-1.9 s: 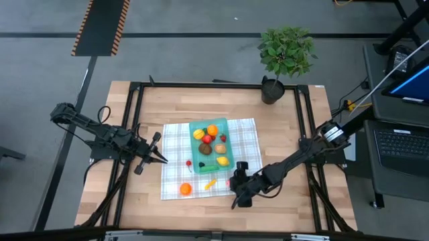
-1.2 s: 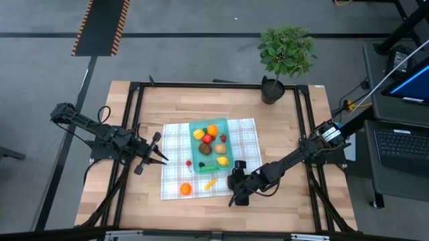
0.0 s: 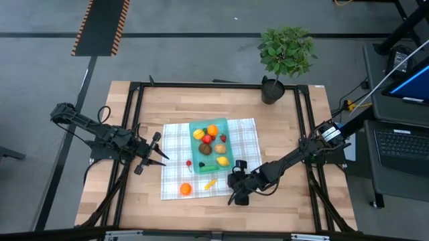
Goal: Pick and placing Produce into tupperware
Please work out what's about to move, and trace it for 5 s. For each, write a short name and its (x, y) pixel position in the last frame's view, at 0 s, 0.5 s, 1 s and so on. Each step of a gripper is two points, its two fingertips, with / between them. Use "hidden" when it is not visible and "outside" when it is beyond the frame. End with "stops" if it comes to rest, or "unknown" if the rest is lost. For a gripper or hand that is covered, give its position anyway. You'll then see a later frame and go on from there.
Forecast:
small pink toy fruit: hidden hidden hidden (230, 177) (239, 163) (247, 156) (249, 150) (242, 145) (233, 140) (227, 139) (221, 139)
robot's right gripper: (230, 185)/(230, 181) (230, 184)/(230, 183) (229, 182)/(229, 182) (231, 177)/(231, 176) (239, 164)/(239, 164) (249, 156)/(249, 155) (250, 153)/(250, 153) (247, 147)/(247, 146) (231, 141)/(231, 141) (222, 143)/(222, 143) (222, 140)/(222, 139)

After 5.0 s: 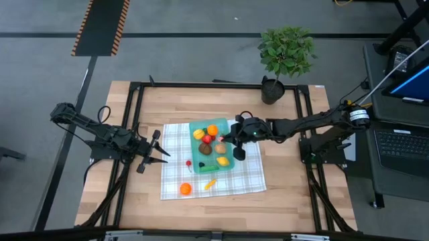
robot's left gripper: (171, 156)/(168, 162) (170, 157)/(168, 162) (170, 158)/(169, 161) (170, 159)/(169, 161) (172, 154)/(172, 155) (177, 156)/(177, 156) (183, 159)/(183, 161) (184, 155)/(182, 164) (184, 154)/(181, 164) (187, 155)/(184, 164) (188, 154)/(185, 163)
robot's right gripper: (222, 140)/(222, 139) (220, 138)/(220, 138) (218, 141)/(218, 139) (214, 140)/(215, 133) (229, 145)/(228, 136) (232, 155)/(231, 145) stops

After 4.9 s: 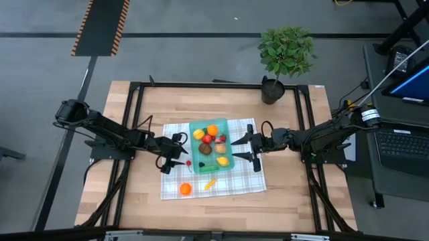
red toy cherry: (188, 163) (188, 163) (188, 163) (188, 163) (188, 163) (188, 163) (188, 163) (188, 163) (188, 163) (184, 160) (178, 149)
robot's left gripper: (188, 154)/(185, 164) (189, 155)/(186, 164) (190, 155)/(186, 164) (190, 159)/(186, 167) (192, 161)/(188, 169) (192, 161)/(187, 169) (191, 160)/(187, 167) (191, 161)/(188, 166) (191, 161)/(189, 166) (187, 159)/(185, 164) (182, 148)/(180, 152)

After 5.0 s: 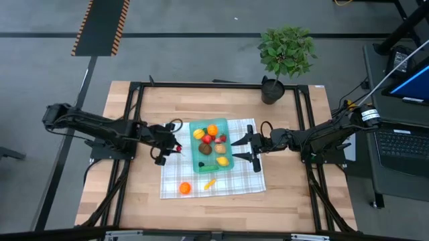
red toy cherry: (178, 149) (179, 143) (181, 143) (180, 139) (179, 138) (180, 140) (185, 141) (192, 142) (196, 144) stops
robot's left gripper: (182, 148)/(180, 152) (182, 141)/(181, 146) (184, 142)/(183, 146) (182, 136)/(181, 141) (182, 136)/(181, 141) (181, 139)/(180, 143) (188, 139)/(187, 144) (194, 141)/(192, 146) (200, 142)/(198, 147) stops

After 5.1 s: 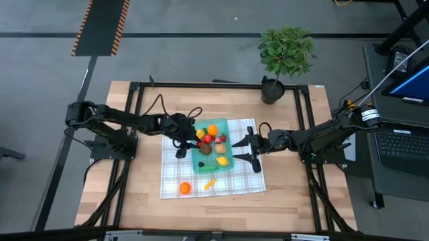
robot's left gripper: (201, 143)/(200, 147) (202, 140)/(200, 147) (195, 141)/(192, 148) (182, 144)/(180, 151) (176, 145)/(174, 153) stops
robot's right gripper: (233, 156)/(232, 147) (233, 156)/(232, 147) (233, 156)/(232, 147) (234, 165)/(232, 155) (223, 186)/(220, 176) (216, 192)/(213, 183) (214, 188)/(211, 179) stops

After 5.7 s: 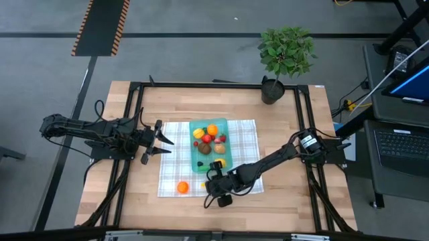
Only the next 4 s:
yellow toy banana: (207, 184) (208, 180) (209, 175) (215, 164) (218, 154) (220, 144) (218, 143) (215, 147) (212, 155)
robot's right gripper: (210, 184)/(210, 183) (209, 182)/(209, 182) (213, 175)/(213, 175) (225, 161)/(225, 161) (231, 150)/(231, 150) (230, 143)/(230, 143) (219, 143)/(219, 143) (219, 149)/(219, 149) (215, 156)/(215, 156)

